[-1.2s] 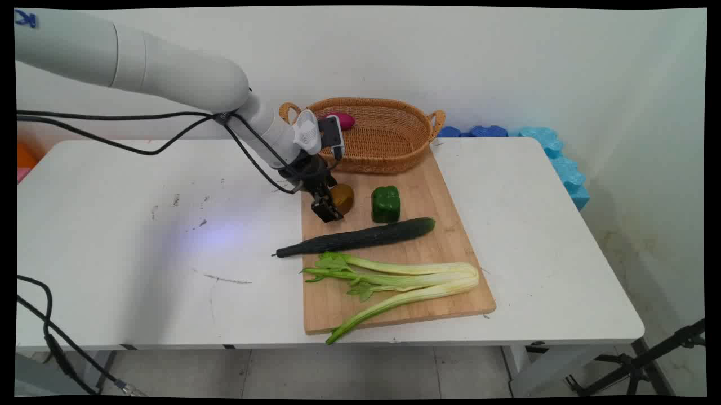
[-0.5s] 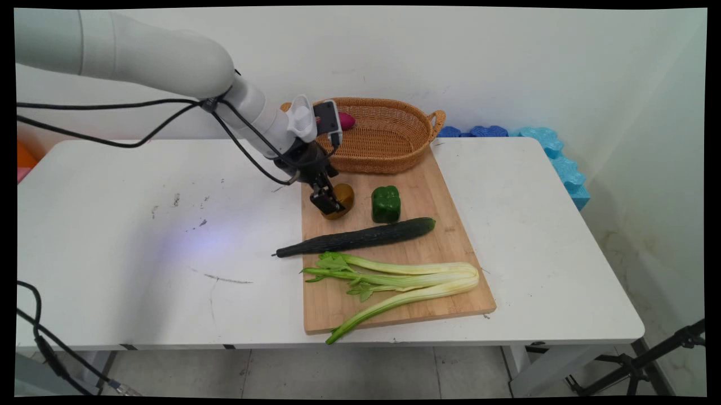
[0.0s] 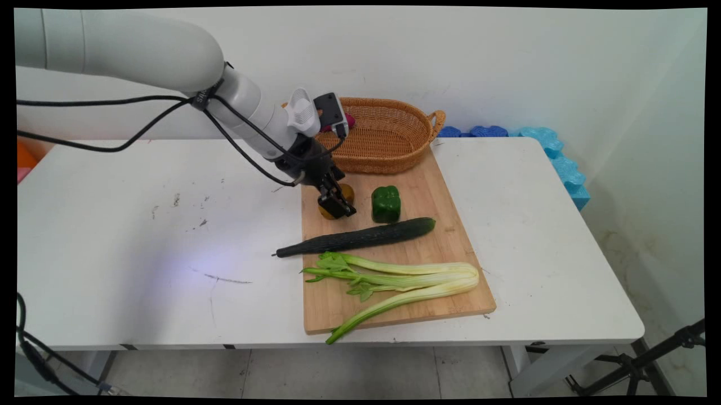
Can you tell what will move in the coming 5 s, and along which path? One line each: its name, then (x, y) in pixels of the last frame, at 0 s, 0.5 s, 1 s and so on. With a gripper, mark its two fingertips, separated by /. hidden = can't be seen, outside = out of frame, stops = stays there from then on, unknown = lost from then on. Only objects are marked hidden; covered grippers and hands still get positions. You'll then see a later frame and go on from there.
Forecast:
long dark green cucumber: (358, 239) (358, 239) (358, 239) (358, 238) (358, 237) (364, 236) (371, 212) (367, 182) (350, 146) (336, 121) (335, 121)
black robot gripper: (341, 218)/(355, 213) (350, 232)/(363, 224) (349, 244)/(362, 236) (350, 252)/(363, 242) (351, 251)/(365, 241) (356, 248)/(369, 239) (359, 224)/(371, 215) (353, 194)/(365, 186) (337, 158)/(349, 150) (324, 132)/(337, 125) (322, 132)/(336, 125)

